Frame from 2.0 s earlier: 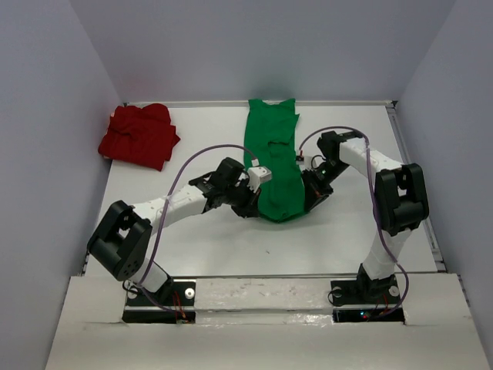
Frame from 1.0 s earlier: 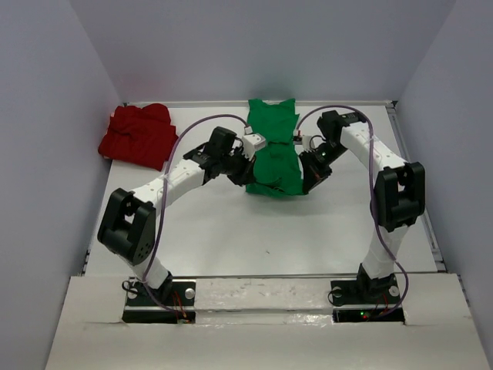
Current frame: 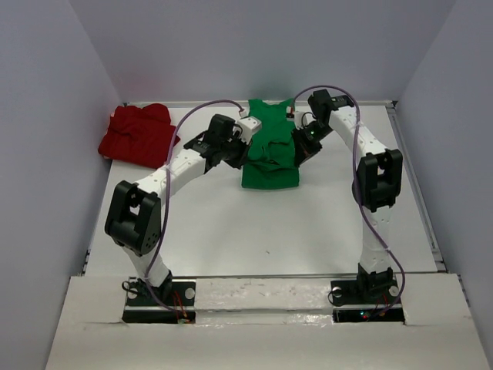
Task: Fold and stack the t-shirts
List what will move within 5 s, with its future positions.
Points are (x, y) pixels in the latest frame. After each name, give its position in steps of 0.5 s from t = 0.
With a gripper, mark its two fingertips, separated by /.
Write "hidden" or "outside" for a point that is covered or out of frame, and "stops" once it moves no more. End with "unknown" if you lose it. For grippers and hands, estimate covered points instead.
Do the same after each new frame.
robot's left gripper: (248, 161)/(248, 161) (251, 156)/(251, 156) (253, 152)/(253, 152) (250, 149)/(250, 149) (249, 145)/(253, 148) (227, 134)/(246, 146) (155, 134)/(181, 141) (142, 156)/(168, 161) (152, 165)/(176, 171) (155, 165)/(178, 170) (178, 172)/(182, 173)
robot's right gripper: (295, 165)/(295, 165) (296, 159)/(296, 159) (294, 158)/(294, 158) (294, 151)/(294, 151) (286, 154)/(301, 147) (290, 141)/(307, 132) (313, 156)/(315, 154) (306, 184)/(312, 181) (296, 177)/(303, 174) (294, 175)/(300, 172) (299, 178)/(299, 178)

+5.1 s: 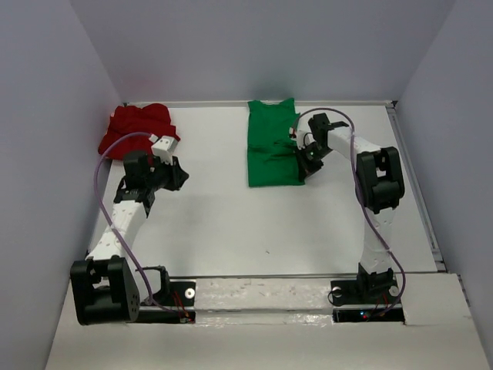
robot's left gripper: (186, 174)/(188, 174) (217, 188)/(226, 190) (241, 187)/(248, 189) (251, 187)/(256, 187) (256, 190)/(256, 190) (259, 176)/(259, 176) (261, 167)/(261, 167) (259, 167)/(259, 167) (252, 147)/(252, 147) (253, 144)/(253, 144) (253, 141)/(253, 141)
robot's right gripper: (300, 181)/(300, 181) (301, 186)/(301, 186) (301, 185)/(301, 185) (300, 186)/(300, 186) (301, 186)/(301, 186) (307, 181)/(307, 181) (309, 160)/(309, 160) (301, 159)/(301, 159) (297, 143)/(297, 143) (296, 135)/(296, 135) (291, 132)/(291, 132)

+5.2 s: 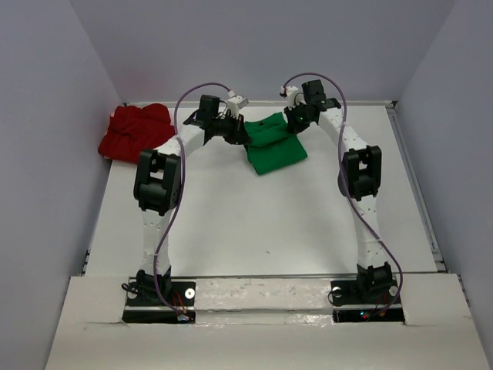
robot's left gripper: (252, 141)/(252, 141) (244, 134)/(259, 141) (200, 111)/(221, 119) (170, 155)/(188, 159) (164, 144)/(184, 149) (162, 145)/(183, 151) (162, 145)/(183, 151) (158, 148)/(180, 154) stops
robot's right gripper: (289, 131)/(289, 131) (280, 124)/(297, 113) (297, 97)/(305, 91) (291, 134)/(291, 134) (278, 137)/(278, 137) (274, 143)/(274, 143) (278, 126)/(278, 126) (277, 118)/(277, 118) (272, 124)/(284, 106) (276, 152)/(284, 137) (272, 136)/(272, 136)

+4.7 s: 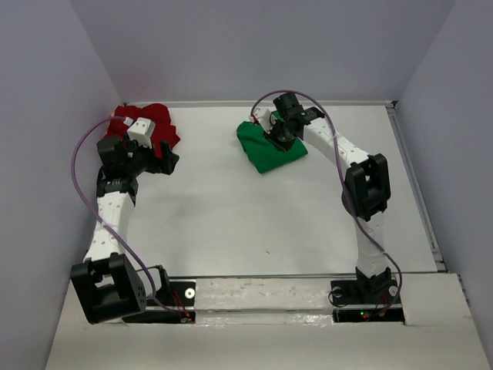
green t-shirt: (272, 142) (271, 142) (270, 143) (274, 153) (267, 170) stops
robot's left gripper: (155, 150)/(178, 156) (155, 150)/(177, 155) (155, 150)/(178, 156) (157, 148)/(179, 154) (158, 147)/(180, 154) (158, 147)/(180, 154) (161, 154)/(179, 156) (162, 159)/(180, 157) (166, 156)/(180, 154) (166, 158)/(179, 156) (166, 160)/(178, 158)
robot's right gripper: (278, 149)/(279, 147) (270, 133)/(270, 133) (272, 151)/(272, 151) (275, 161)/(275, 161) (265, 179)/(265, 179) (259, 173)/(259, 173) (254, 192)/(258, 181) (242, 209)/(244, 196) (237, 202)/(240, 189) (239, 205)/(241, 194) (243, 194)/(243, 193)

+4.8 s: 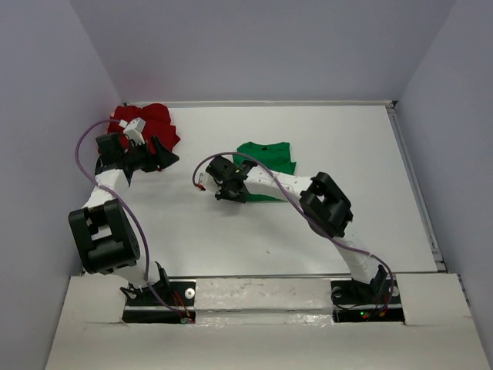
green t-shirt: (264, 173) (267, 171) (269, 169) (270, 168) (271, 166) stops
robot's left gripper: (165, 159)/(178, 157) (173, 164)/(182, 160) (208, 181)/(213, 175) (221, 185)/(226, 177) (236, 181)/(240, 172) (241, 175)/(247, 162) (245, 173)/(251, 159) (252, 176)/(258, 162) (256, 172)/(261, 162) (259, 173)/(259, 172) (258, 173)/(259, 172)
robot's right gripper: (241, 197)/(242, 193) (250, 196)/(250, 195) (251, 182)/(252, 181) (249, 185)/(250, 184) (250, 183)/(250, 183) (251, 178)/(251, 177) (253, 178)/(253, 177) (254, 177)/(254, 177) (255, 174)/(255, 173) (258, 177)/(258, 176) (251, 185)/(259, 161)

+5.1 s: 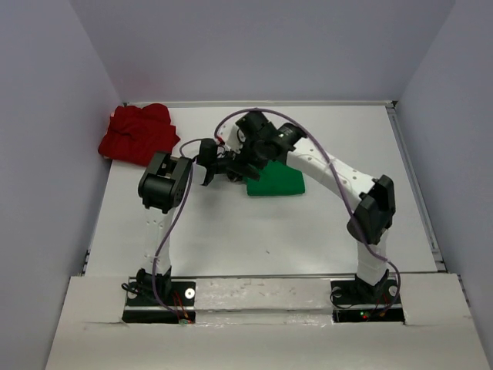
green t-shirt: (275, 167) (258, 165) (241, 164) (207, 156) (179, 140) (172, 138) (164, 136) (155, 134) (151, 135) stops
robot's left gripper: (258, 173)/(258, 172) (248, 170)/(249, 170) (224, 167)/(224, 167) (193, 155)/(193, 155) (166, 127)/(167, 127) (160, 130)/(161, 130) (151, 121)/(151, 122) (135, 122)/(136, 123) (128, 123)/(129, 124) (125, 132)/(126, 132) (124, 135)/(125, 136)
robot's right gripper: (251, 172)/(261, 147) (310, 154)/(328, 134) (316, 158)/(335, 139) (311, 168)/(329, 149) (303, 175)/(319, 157) (300, 180)/(316, 163) (300, 181)/(316, 164) (301, 184)/(316, 168) (301, 186)/(316, 170) (304, 192)/(319, 176) (305, 192)/(320, 176)

